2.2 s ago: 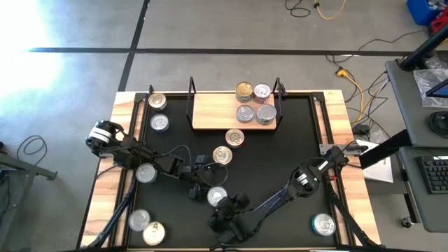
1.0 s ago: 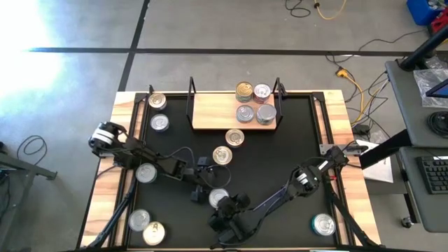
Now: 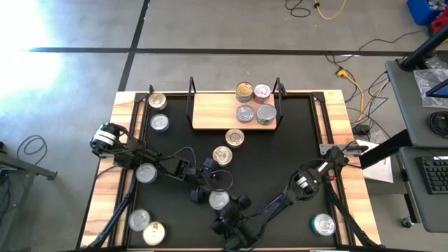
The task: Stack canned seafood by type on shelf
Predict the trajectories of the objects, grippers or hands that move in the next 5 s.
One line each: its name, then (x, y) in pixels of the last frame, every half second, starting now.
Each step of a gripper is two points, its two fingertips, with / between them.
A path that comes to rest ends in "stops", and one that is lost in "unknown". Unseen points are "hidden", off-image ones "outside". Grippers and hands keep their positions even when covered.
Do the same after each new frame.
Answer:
silver can with blue label: (219, 200) (217, 200) (216, 200) (214, 200) (213, 201) (213, 199) (212, 182) (219, 158) (239, 131) (246, 112) (248, 104)
left gripper: (211, 203)/(227, 195) (210, 202)/(226, 196) (208, 202)/(224, 196) (206, 201)/(224, 196) (204, 201)/(225, 194) (203, 197)/(226, 189) (202, 175)/(220, 164) (198, 143)/(203, 129) (212, 120)/(214, 115) (228, 114)/(229, 112) (237, 111)/(238, 108)
right gripper: (209, 202)/(228, 193) (209, 203)/(227, 194) (208, 203)/(224, 194) (206, 203)/(222, 195) (206, 203)/(221, 195) (206, 202)/(220, 194) (204, 185)/(220, 178) (211, 160)/(226, 153) (232, 135)/(244, 124) (240, 119)/(247, 104) (242, 111)/(248, 96)

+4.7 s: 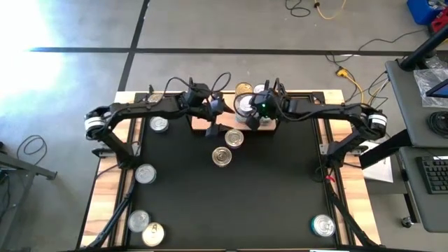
silver can with blue label: (247, 105) (249, 104) (244, 107) (241, 108) stops
left gripper: (234, 113)/(234, 111) (239, 109)/(240, 107) (240, 112)/(240, 108) (239, 114)/(240, 108) (239, 115)/(241, 106) (239, 117)/(242, 103) stops
right gripper: (242, 112)/(247, 97) (243, 111)/(248, 95) (240, 115)/(242, 99) (238, 116)/(239, 99) stops

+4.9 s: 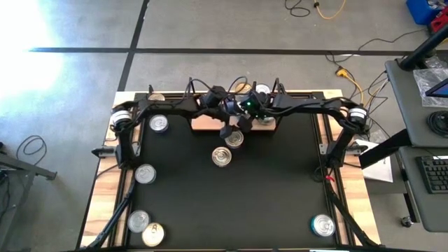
silver can with blue label: (238, 107) (237, 106) (235, 105) (234, 104) (228, 102) (226, 103) (228, 111) (231, 119) (234, 128) (234, 131) (234, 134)
left gripper: (237, 116)/(243, 100) (236, 115)/(242, 99) (235, 114)/(241, 99) (233, 114)/(240, 98) (226, 110)/(234, 95) (222, 110)/(233, 97) (223, 117)/(235, 106) (226, 125)/(238, 115) (228, 133)/(242, 125) (227, 132)/(239, 125) (224, 130)/(235, 124)
right gripper: (236, 115)/(236, 99) (236, 116)/(235, 98) (237, 117)/(234, 97) (238, 118)/(235, 97) (239, 115)/(236, 97) (246, 117)/(244, 99) (249, 120)/(253, 102) (252, 122)/(260, 105) (255, 125)/(268, 107) (255, 128)/(269, 112) (253, 131)/(268, 116)

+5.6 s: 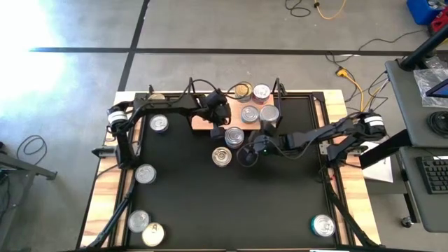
silver can with blue label: (234, 137) (233, 136) (231, 136) (230, 136) (230, 137) (230, 137) (230, 137) (230, 137) (232, 135) (235, 131) (238, 128)
left gripper: (221, 127)/(230, 122) (221, 129)/(228, 125) (220, 132)/(227, 128) (220, 135)/(226, 130) (221, 135)/(226, 131) (221, 135)/(227, 131) (222, 134)/(227, 130) (222, 133)/(227, 130) (222, 129)/(227, 126) (221, 123)/(225, 120) (221, 119)/(224, 117)
right gripper: (252, 135)/(267, 122) (246, 139)/(257, 124) (239, 143)/(246, 126) (233, 146)/(237, 128) (230, 146)/(234, 127) (229, 145)/(232, 128) (228, 145)/(231, 128) (228, 145)/(231, 128) (230, 143)/(233, 126) (233, 140)/(235, 123) (236, 136)/(237, 119)

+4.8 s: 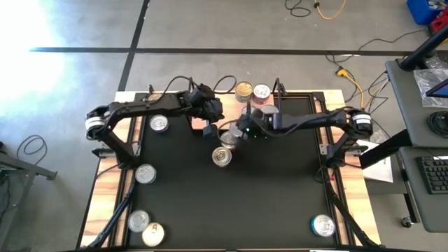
silver can with blue label: (237, 130) (240, 124) (243, 119) (245, 115) (245, 114) (244, 113) stops
left gripper: (221, 120)/(224, 117) (221, 118)/(224, 116) (221, 117)/(223, 115) (222, 116)/(224, 113) (227, 112)/(229, 110) (232, 109)/(234, 106) (236, 106)/(238, 103) (238, 107)/(240, 103) (241, 110)/(242, 105) stops
right gripper: (234, 138)/(237, 121) (237, 133)/(238, 116) (240, 127)/(240, 112) (243, 123)/(241, 108) (243, 122)/(240, 107) (243, 121)/(239, 106) stops

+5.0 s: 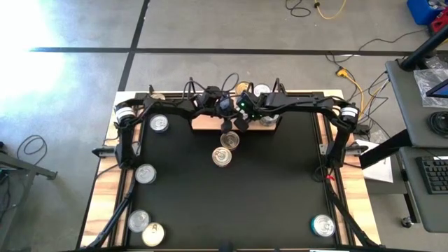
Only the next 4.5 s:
silver can with blue label: (242, 111) (242, 111) (251, 137) (256, 145) stops
left gripper: (242, 113)/(244, 108) (242, 114)/(244, 110) (242, 116)/(244, 113) (237, 112)/(238, 109) (219, 113)/(221, 111) (215, 112)/(216, 110) (216, 115)/(217, 113) (215, 115)/(216, 113) (209, 113)/(209, 111) (207, 119)/(207, 117)
right gripper: (242, 120)/(237, 104) (246, 118)/(237, 100) (248, 118)/(237, 100) (246, 120)/(236, 104) (244, 122)/(234, 107) (257, 102)/(246, 94) (260, 104)/(249, 96) (263, 108)/(253, 101) (265, 106)/(255, 101) (266, 115)/(256, 109)

